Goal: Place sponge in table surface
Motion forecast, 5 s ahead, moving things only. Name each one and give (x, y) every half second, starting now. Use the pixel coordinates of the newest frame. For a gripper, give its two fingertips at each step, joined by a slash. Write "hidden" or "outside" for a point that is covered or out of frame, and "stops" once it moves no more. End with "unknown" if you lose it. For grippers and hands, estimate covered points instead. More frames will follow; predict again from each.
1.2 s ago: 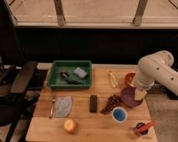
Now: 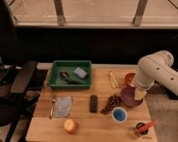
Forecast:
robot's right gripper: (136, 101)/(132, 84) (136, 101)/(132, 84) (134, 97)/(131, 80) (117, 84)/(115, 68) (112, 83)/(110, 67) (110, 83)/(107, 67) (92, 81)/(89, 66) (76, 75)/(73, 62) (73, 74)/(70, 61) (75, 74)/(72, 62) (81, 76)/(79, 65)

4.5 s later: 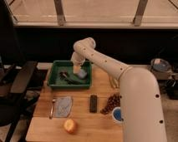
light blue sponge: (80, 73) (80, 73) (80, 73) (80, 73) (80, 74) (79, 73) (79, 70) (78, 62) (85, 67) (93, 76) (98, 81)
robot's right gripper: (75, 74)/(72, 62) (81, 76)/(79, 65) (81, 78)/(80, 68) (81, 81)/(80, 72) (81, 77)/(81, 76) (81, 77)/(81, 76) (80, 72)/(80, 71) (80, 64)/(80, 63) (88, 68)/(88, 67) (94, 79)/(94, 78) (98, 83)/(98, 82)

